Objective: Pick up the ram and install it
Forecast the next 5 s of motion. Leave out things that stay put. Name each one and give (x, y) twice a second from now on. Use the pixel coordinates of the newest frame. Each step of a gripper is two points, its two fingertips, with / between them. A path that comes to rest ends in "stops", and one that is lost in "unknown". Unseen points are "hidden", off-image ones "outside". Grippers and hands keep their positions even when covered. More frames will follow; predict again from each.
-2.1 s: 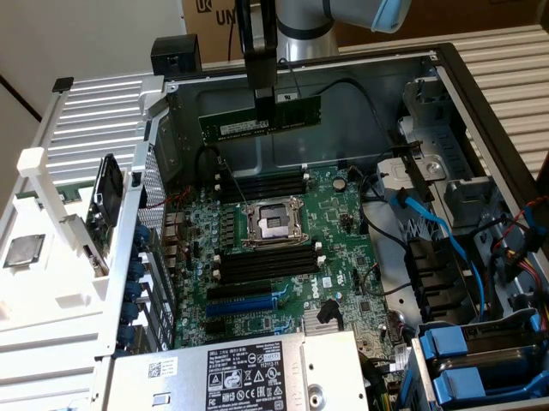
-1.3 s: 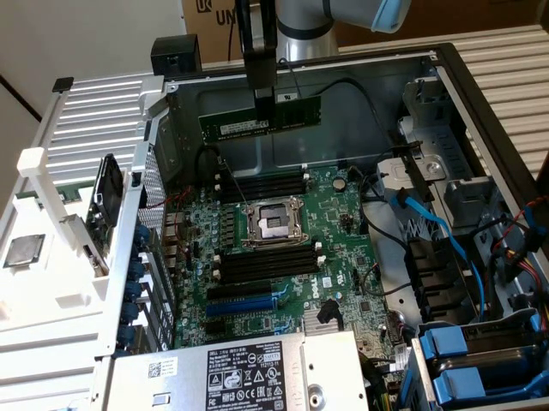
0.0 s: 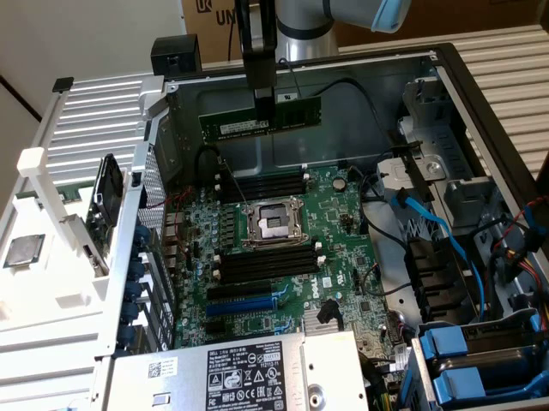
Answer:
green RAM stick: (261, 120) (261, 120) (261, 120) (261, 120) (261, 120) (261, 121) (261, 122) (261, 127) (261, 133) (261, 140) (256, 149)
black robot gripper: (266, 120)/(265, 114) (266, 120)/(265, 114) (266, 120)/(265, 114) (266, 120)/(265, 114) (266, 120)/(265, 114) (266, 121)/(265, 115) (266, 122)/(265, 116) (266, 127)/(265, 121) (266, 133)/(265, 127) (265, 139)/(264, 134) (261, 148)/(261, 143)

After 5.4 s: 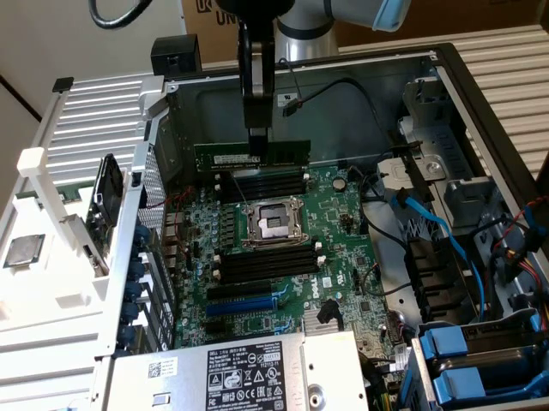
green RAM stick: (253, 156) (258, 163) (262, 171) (265, 178) (266, 186) (267, 193) (267, 198) (267, 203) (269, 216) (269, 223) (269, 226)
black robot gripper: (258, 155)/(258, 150) (262, 162)/(262, 157) (267, 170)/(267, 165) (269, 178)/(269, 172) (270, 185)/(270, 180) (271, 193)/(271, 188) (272, 198)/(271, 193) (271, 203)/(270, 198) (272, 216)/(271, 211) (273, 223)/(272, 218) (273, 227)/(272, 222)

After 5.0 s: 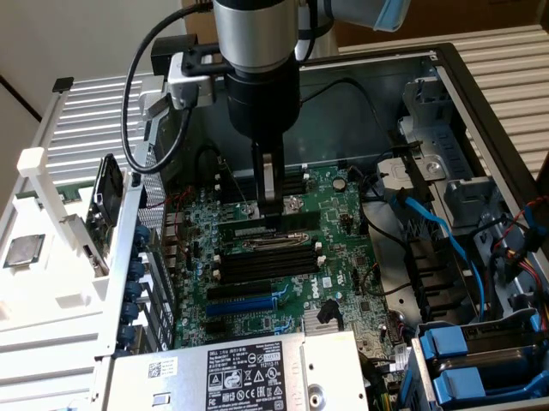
green RAM stick: (269, 226) (270, 228) (270, 229) (270, 233) (269, 238) (269, 243) (269, 245) (269, 247) (269, 250) stops
black robot gripper: (273, 227)/(272, 222) (274, 229)/(273, 224) (274, 230)/(273, 225) (274, 234)/(273, 229) (273, 239)/(272, 234) (272, 244)/(271, 238) (272, 246)/(271, 241) (272, 248)/(271, 243) (272, 250)/(271, 245) stops

